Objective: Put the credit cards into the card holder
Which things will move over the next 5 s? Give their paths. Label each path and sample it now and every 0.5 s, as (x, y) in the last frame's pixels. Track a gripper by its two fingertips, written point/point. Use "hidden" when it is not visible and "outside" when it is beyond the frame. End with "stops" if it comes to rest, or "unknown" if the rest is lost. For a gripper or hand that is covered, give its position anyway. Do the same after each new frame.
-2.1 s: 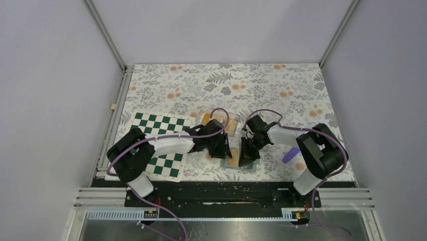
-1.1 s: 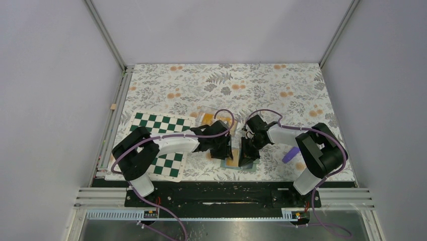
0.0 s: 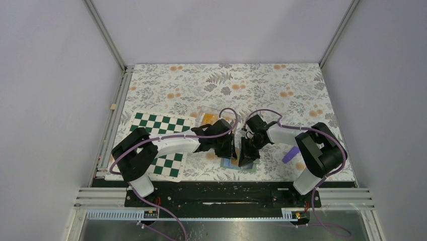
robot's left gripper: (233, 158)/(236, 158) (234, 157)/(234, 157) (229, 155)/(230, 155) (236, 159)/(245, 160) (239, 159)/(250, 159) (222, 111)/(230, 109) (221, 121)/(226, 121) (225, 126)/(228, 126) (226, 125)/(227, 125) (227, 124)/(228, 124) (231, 124)/(232, 124)
robot's right gripper: (239, 165)/(239, 165) (240, 164)/(240, 164) (245, 161)/(245, 161) (248, 159)/(249, 159) (251, 152)/(251, 152) (238, 127)/(244, 128) (235, 125)/(239, 126) stops

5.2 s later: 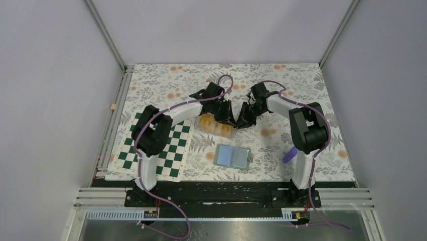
orange credit card: (226, 128) (226, 127) (225, 116) (221, 126) (218, 144) (220, 142) (220, 143) (228, 154) (237, 157) (241, 153) (241, 153)
robot's left gripper: (234, 125)/(236, 124) (229, 129)/(230, 129) (228, 123)/(228, 123) (218, 128)/(218, 128) (219, 143)/(219, 143) (220, 144)/(220, 144) (220, 145)/(220, 144) (207, 151)/(214, 146) (207, 158)/(212, 155) (217, 159)/(219, 158) (218, 160)/(219, 159)
robot's right gripper: (234, 127)/(236, 128) (234, 127)/(235, 128) (233, 120)/(239, 123) (239, 128)/(249, 131) (230, 150)/(234, 155) (225, 143)/(227, 146) (222, 143)/(222, 143) (228, 153)/(228, 153) (241, 157)/(241, 157) (242, 153)/(242, 153) (243, 153)/(243, 153)

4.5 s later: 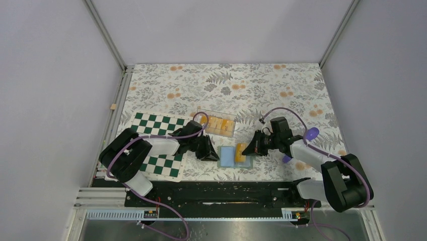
orange credit card: (241, 153) (241, 153) (239, 155) (238, 156) (236, 157) (234, 157) (232, 158) stops
robot's left gripper: (217, 159)/(219, 158) (218, 159)/(219, 159) (218, 160)/(218, 160) (218, 160)/(218, 160) (218, 160)/(218, 160) (218, 160)/(218, 160) (219, 161)/(219, 160) (221, 161)/(221, 161) (214, 161)/(222, 159) (218, 159)/(227, 155) (223, 160)/(228, 157)
robot's right gripper: (243, 153)/(243, 153) (243, 153)/(243, 153) (240, 153)/(240, 153) (240, 157)/(240, 157) (239, 158)/(239, 158) (236, 158)/(236, 158) (234, 159)/(239, 161) (227, 161)/(233, 163) (228, 158)/(238, 160) (236, 161)/(242, 161) (234, 163)/(237, 163)

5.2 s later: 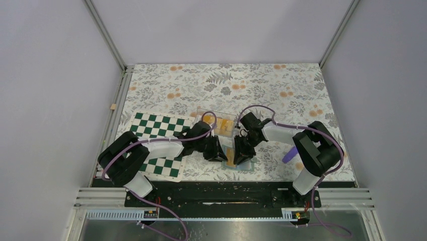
green card holder with blue sleeves: (238, 158) (229, 157) (229, 157) (231, 158) (231, 158) (232, 158) (232, 158) (229, 157) stops
orange credit card: (230, 157) (220, 155) hidden hidden hidden hidden hidden hidden hidden hidden hidden
robot's left gripper: (225, 160)/(227, 159) (214, 158)/(215, 158) (221, 157)/(231, 157) (227, 161)/(238, 161) (230, 162)/(241, 163) (234, 164)/(235, 164) (233, 164)/(235, 164) (229, 162)/(236, 163) (213, 153)/(222, 152) (204, 159)/(214, 155) (213, 159)/(220, 156)
robot's right gripper: (234, 163)/(237, 163) (242, 161)/(246, 161) (239, 162)/(243, 162) (245, 162)/(250, 163) (247, 156)/(254, 157) (244, 156)/(247, 157) (240, 156)/(242, 156) (239, 155)/(241, 155) (234, 157)/(239, 158) (224, 158)/(232, 158) (233, 156)/(241, 157)

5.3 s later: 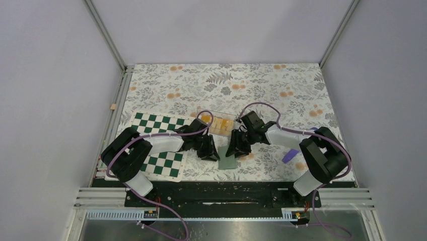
robot's left gripper: (217, 160)/(219, 159) (208, 157)/(220, 155) (204, 150)/(215, 148) (210, 155)/(217, 154) (216, 157)/(217, 157) (218, 158)/(218, 158) (215, 158)/(216, 158) (216, 156)/(217, 156) (213, 147)/(223, 147) (217, 123)/(226, 121) (220, 125)/(227, 124)
robot's right gripper: (226, 155)/(231, 157) (219, 151)/(223, 152) (213, 157)/(218, 159) (217, 159)/(222, 160) (218, 160)/(223, 161) (230, 156)/(236, 157) (236, 154)/(241, 155) (236, 160)/(242, 161) (238, 149)/(244, 150) (238, 130)/(245, 132) (236, 126)/(241, 128)

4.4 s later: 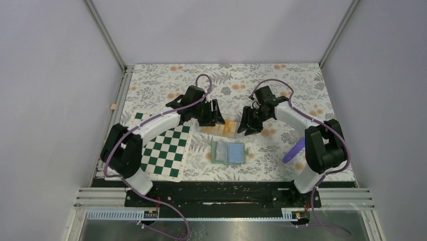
robot's left gripper: (216, 125)/(225, 123) (220, 124)/(227, 123) (226, 126)/(232, 126) (233, 129)/(236, 129) (225, 127)/(232, 126) (224, 128)/(229, 128) (227, 128)/(228, 128) (227, 128)/(228, 128) (232, 125)/(232, 125) (226, 130)/(229, 130) (222, 130)/(227, 131)
robot's right gripper: (238, 132)/(244, 134) (236, 127)/(242, 129) (237, 127)/(238, 127) stops

